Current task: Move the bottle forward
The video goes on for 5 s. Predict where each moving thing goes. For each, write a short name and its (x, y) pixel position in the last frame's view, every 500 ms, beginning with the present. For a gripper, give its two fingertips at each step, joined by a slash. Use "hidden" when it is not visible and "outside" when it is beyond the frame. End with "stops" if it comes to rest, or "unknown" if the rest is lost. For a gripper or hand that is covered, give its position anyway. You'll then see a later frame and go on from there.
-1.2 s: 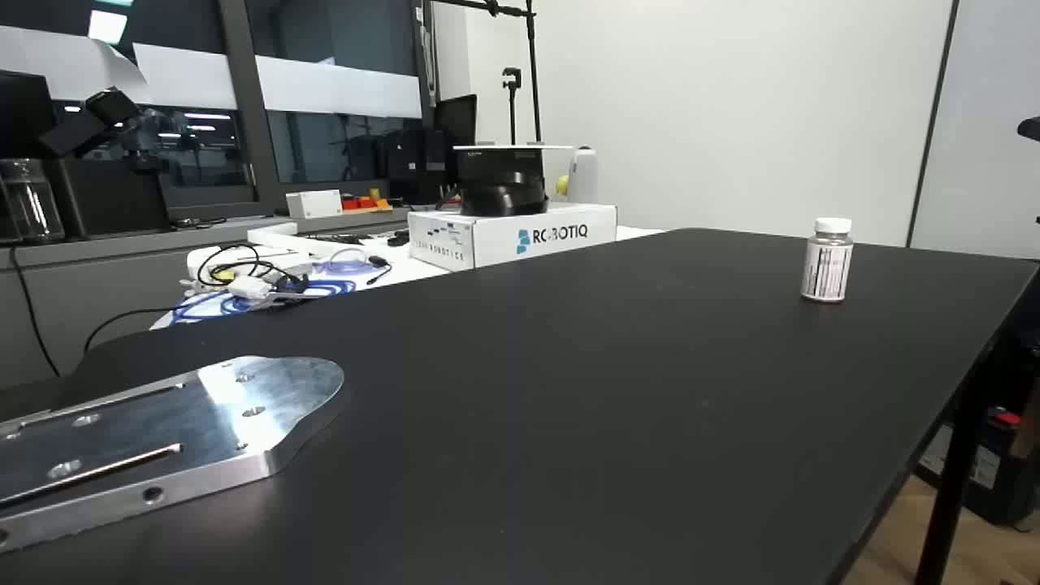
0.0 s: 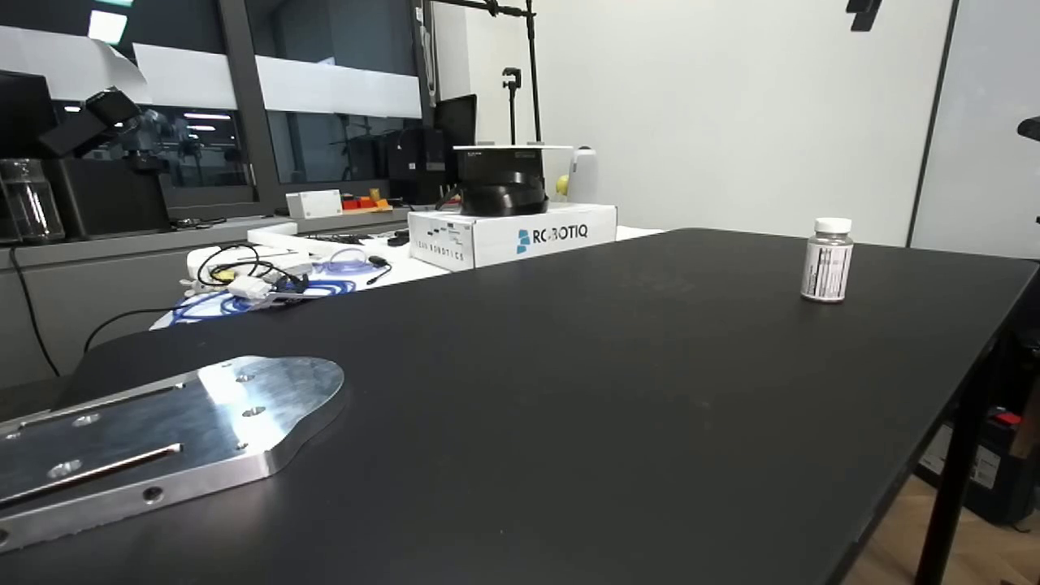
small white pill bottle: (827, 260) (827, 260) (827, 260) (824, 260) (821, 260) (806, 241) (778, 202) (776, 213) (734, 216) (672, 213) (635, 234)
black two-finger gripper: (858, 31)/(865, 29) (841, 114)/(849, 111) (824, 197)/(834, 193) (820, 219)/(829, 215) (815, 242)/(825, 236) (799, 237)/(810, 232) (772, 198)/(783, 195) (769, 209)/(781, 206) (726, 213)/(744, 210) (662, 213)/(682, 210) (626, 231)/(646, 229)

